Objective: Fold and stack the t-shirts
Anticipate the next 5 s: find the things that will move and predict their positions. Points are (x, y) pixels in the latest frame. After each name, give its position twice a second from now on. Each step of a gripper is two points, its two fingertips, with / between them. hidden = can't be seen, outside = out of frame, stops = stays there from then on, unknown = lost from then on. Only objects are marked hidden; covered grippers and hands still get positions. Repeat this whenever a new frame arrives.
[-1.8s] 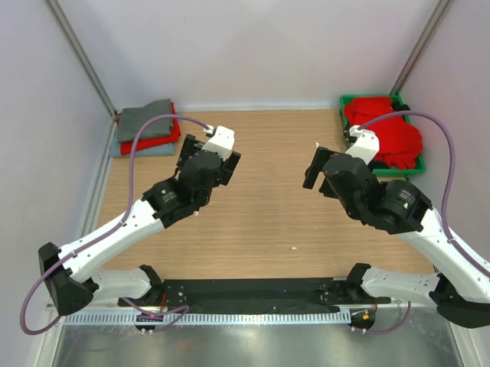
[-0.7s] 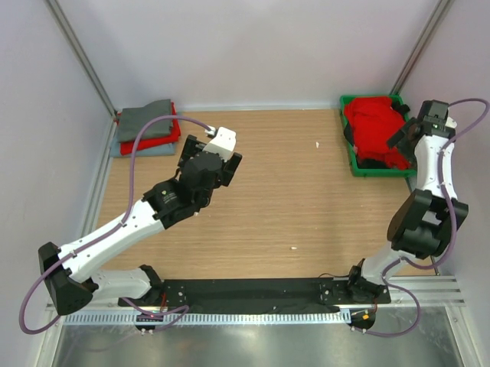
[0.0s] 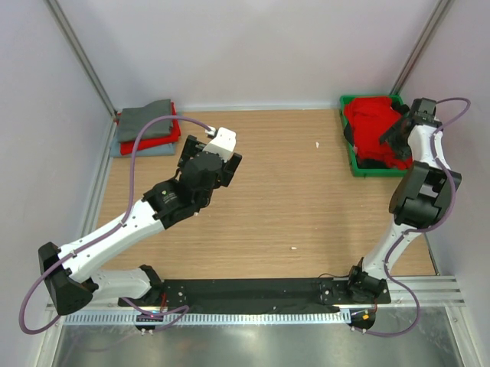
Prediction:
red t-shirt: (380, 133) (371, 124) (362, 115) (304, 138) (271, 161) (271, 161) (271, 161) (267, 157) (243, 163) (220, 174) (220, 174)
robot's left gripper: (196, 150)/(225, 161) (196, 150)/(225, 161) (186, 148)/(217, 157) (138, 166)/(174, 164) (165, 209)/(195, 206) (183, 206)/(202, 198) (197, 202)/(209, 197) (204, 190)/(204, 190) (154, 151)/(155, 150) (179, 204)/(179, 204) (174, 199)/(174, 199)
robot's right gripper: (382, 145)/(395, 156) (390, 145)/(390, 145) (372, 123)/(372, 123) (370, 84)/(401, 99) (320, 181)/(344, 193) (309, 202)/(331, 212) (307, 202)/(330, 212) (308, 204)/(331, 214) (294, 206)/(317, 213) (235, 224)/(258, 223) (216, 215)/(235, 215)

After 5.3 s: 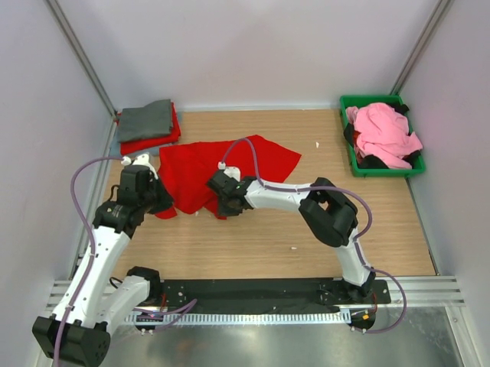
red t-shirt: (220, 174) (220, 174) (221, 179) (238, 214) (246, 258) (285, 240) (273, 220) (274, 194) stops
robot's left gripper: (172, 199)/(172, 199) (168, 198)/(168, 198) (157, 192)/(157, 192) (131, 198)/(131, 198) (35, 232)/(35, 232) (110, 171)/(110, 172) (193, 119)/(204, 119) (184, 127)/(211, 125) (193, 182)/(219, 180) (221, 206)/(244, 203) (222, 220)/(245, 216)
robot's right gripper: (221, 214)/(226, 214) (231, 214)/(231, 214) (274, 179)/(274, 179) (363, 184)/(364, 184) (454, 191)/(454, 191) (486, 178)/(487, 178) (334, 142)/(334, 142) (322, 119)/(349, 123) (312, 161)/(340, 167) (326, 180)/(354, 190) (329, 191)/(356, 200)

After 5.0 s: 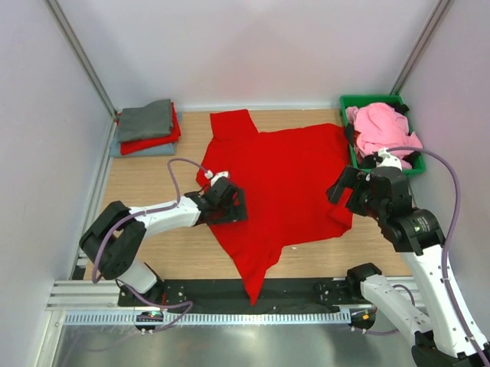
red t-shirt: (274, 193) (256, 194) (248, 197) stops
robot's left gripper: (222, 220)/(245, 216) (184, 224)/(208, 215) (167, 214)/(192, 202) (174, 229)/(202, 222) (182, 239)/(208, 233) (187, 239)/(212, 232) (188, 241)/(213, 235) (193, 239)/(217, 234) (193, 241)/(217, 236) (192, 242)/(217, 237) (190, 245)/(214, 239)
robot's right gripper: (329, 190)/(356, 200) (325, 197)/(352, 205) (314, 207)/(339, 216) (286, 225)/(311, 225) (291, 222)/(305, 221) (308, 234)/(309, 234) (325, 233)/(350, 241) (298, 223)/(310, 225) (298, 234)/(306, 234) (302, 238)/(305, 238) (306, 242)/(314, 243)

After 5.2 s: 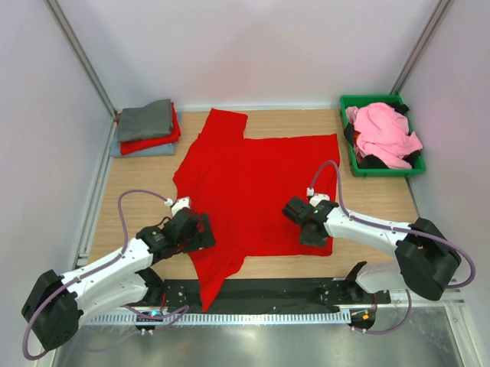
robot's left gripper: (189, 245)/(214, 239) (189, 245)/(213, 239) (188, 245)/(213, 238) (192, 243)/(217, 237) (193, 240)/(218, 233) (193, 243)/(218, 237) (196, 242)/(221, 238) (196, 242)/(220, 238) (196, 241)/(220, 237) (195, 241)/(220, 237) (194, 236)/(218, 231)
robot's right gripper: (308, 243)/(315, 244) (313, 246)/(313, 246) (333, 235)/(333, 235) (346, 231)/(353, 238) (345, 217)/(357, 230) (325, 227)/(326, 228) (336, 236)/(339, 238) (327, 233)/(330, 235) (333, 236)/(337, 238) (358, 229)/(363, 237) (330, 199)/(343, 213)

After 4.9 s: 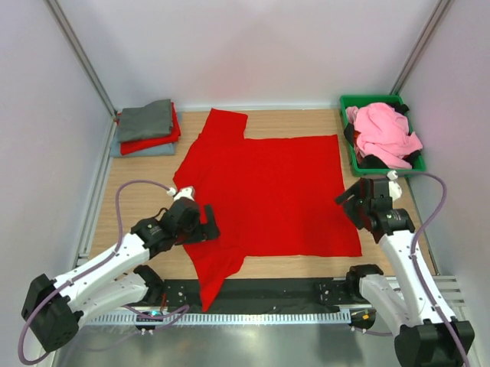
robot's left gripper: (194, 236)/(219, 231) (191, 246)/(215, 239) (191, 248)/(214, 240) (191, 250)/(214, 242) (192, 247)/(216, 239) (190, 245)/(214, 238) (185, 242)/(210, 235) (183, 243)/(208, 235) (184, 244)/(209, 237) (190, 256)/(216, 253) (208, 298)/(233, 302)
robot's right gripper: (335, 200)/(348, 214) (247, 248)/(261, 247) (228, 273)/(242, 271) (226, 271)/(230, 270) (239, 267)/(240, 267) (252, 267)/(273, 266) (242, 285)/(263, 281) (231, 285)/(238, 284) (222, 283)/(232, 280) (248, 273)/(274, 268) (277, 254)/(303, 255)

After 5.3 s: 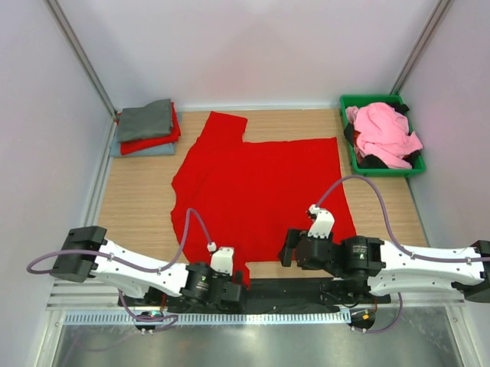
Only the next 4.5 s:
robot's left gripper: (216, 299)/(238, 301) (226, 301)/(227, 301) (218, 306)/(219, 306) (203, 301)/(203, 301) (204, 295)/(205, 295) (206, 291)/(206, 291) (206, 290)/(206, 290) (206, 289)/(207, 289) (205, 285)/(205, 285) (205, 281)/(205, 281)
robot's right gripper: (279, 255)/(305, 256) (285, 254)/(311, 256) (302, 253)/(323, 261) (296, 246)/(322, 258) (319, 232)/(341, 251) (325, 208)/(345, 227) (335, 231)/(346, 253) (332, 245)/(337, 256) (329, 245)/(336, 257) (334, 240)/(342, 255)

